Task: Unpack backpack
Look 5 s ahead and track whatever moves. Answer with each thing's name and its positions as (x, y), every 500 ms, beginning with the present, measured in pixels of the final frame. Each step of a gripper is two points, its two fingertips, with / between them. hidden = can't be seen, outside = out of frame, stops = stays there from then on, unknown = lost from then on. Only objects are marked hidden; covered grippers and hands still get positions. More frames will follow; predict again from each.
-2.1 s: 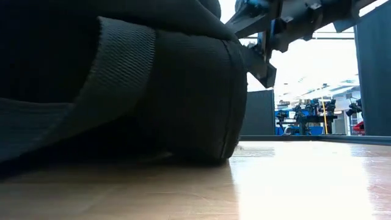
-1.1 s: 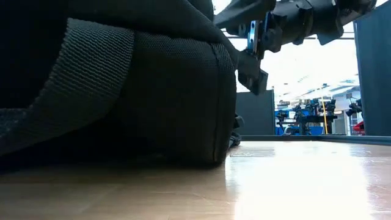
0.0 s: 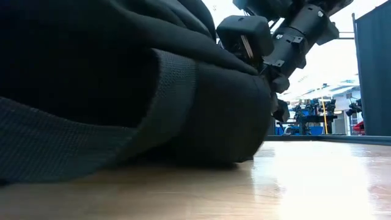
black backpack: (116, 82) (119, 84) (119, 84) (118, 85) (115, 86) (109, 87) (103, 87) (105, 89) (107, 92) (114, 92) (116, 92)
right gripper: (214, 116)/(220, 119) (210, 113)/(216, 116) (203, 112)/(210, 115) (200, 108)/(206, 111) (208, 114)/(214, 117) (223, 124)/(229, 126) (239, 135)/(245, 135) (233, 91)/(242, 101) (227, 41)/(239, 62) (241, 58)/(250, 73) outside

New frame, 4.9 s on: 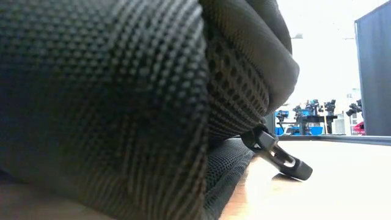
black backpack: (116, 92) (116, 92) (117, 91) (116, 89) (113, 86) (89, 79) (89, 79) (89, 79) (92, 81) (92, 84) (92, 81)
right gripper: outside outside outside outside outside (162, 31)/(168, 34) (162, 31)/(168, 34) (162, 31)/(168, 34) (156, 34)/(162, 37) (134, 12)/(144, 17) outside

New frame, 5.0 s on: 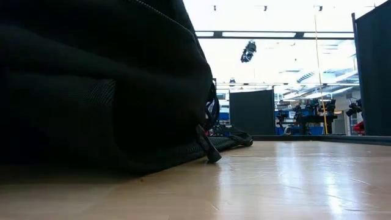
black backpack: (92, 81) (92, 76) (94, 72) (105, 70) (116, 70) (116, 74) (112, 80) (105, 85) (100, 89) stops

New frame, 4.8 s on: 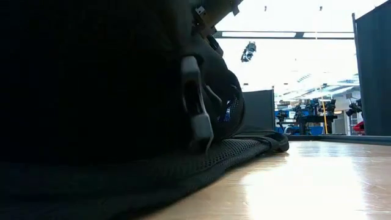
black backpack: (99, 90) (102, 95) (104, 97) (105, 97) (106, 98) (113, 98) (119, 97) (123, 97) (125, 99) (124, 100) (120, 96)
left gripper: outside outside outside outside outside (124, 57)/(130, 57) (114, 48)/(120, 48) outside outside outside outside
right gripper: (159, 61)/(168, 70) (165, 57)/(175, 64) (168, 42)/(177, 48) (193, 67)/(202, 71) (235, 122)/(244, 124) (275, 162)/(285, 161) (294, 170)/(304, 168) (307, 175)/(319, 172) (312, 177)/(324, 175) (309, 177)/(321, 174) outside

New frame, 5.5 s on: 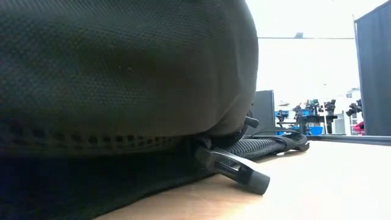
black backpack: (116, 92) (131, 90) (148, 91) (166, 102) (156, 119) (171, 117) (172, 111) (173, 111) (174, 113) (147, 101) (141, 98)
left gripper: outside outside outside (111, 48)/(116, 45) (103, 57)/(107, 59) (70, 104)/(89, 98) (70, 113)/(79, 110) (77, 107)/(83, 105) (79, 107)/(85, 105) (72, 92)/(81, 89) (70, 89)/(79, 86)
right gripper: outside outside (195, 58)/(211, 58) (156, 79)/(172, 80) (144, 125)/(159, 128) (159, 128)/(171, 131) (147, 110)/(159, 113) (182, 117)/(195, 120) (193, 121)/(206, 124) (174, 98)/(186, 98) (163, 89)/(175, 89)

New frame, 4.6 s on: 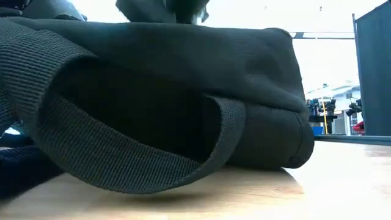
black backpack: (141, 98) (141, 98) (141, 98) (139, 102) (145, 109) (155, 109) (154, 110) (167, 114) (174, 117) (177, 117) (178, 117)
left gripper: (70, 89)/(79, 86) (70, 89)/(79, 86) (70, 86)/(79, 83) (79, 91)/(90, 88) (67, 93)/(114, 89) (47, 81)/(131, 75) (87, 92)/(144, 86) (117, 111)/(155, 105) (134, 118)/(166, 112) (144, 116)/(177, 110) (151, 116)/(180, 110)
right gripper: (168, 92)/(180, 92) (162, 89)/(174, 89) (157, 104)/(172, 107) (150, 113)/(165, 116) (150, 113)/(165, 116) (153, 115)/(168, 118) (160, 121)/(176, 124) (160, 122)/(175, 125) (173, 123)/(188, 126) (195, 125)/(211, 128) (183, 123)/(198, 126)

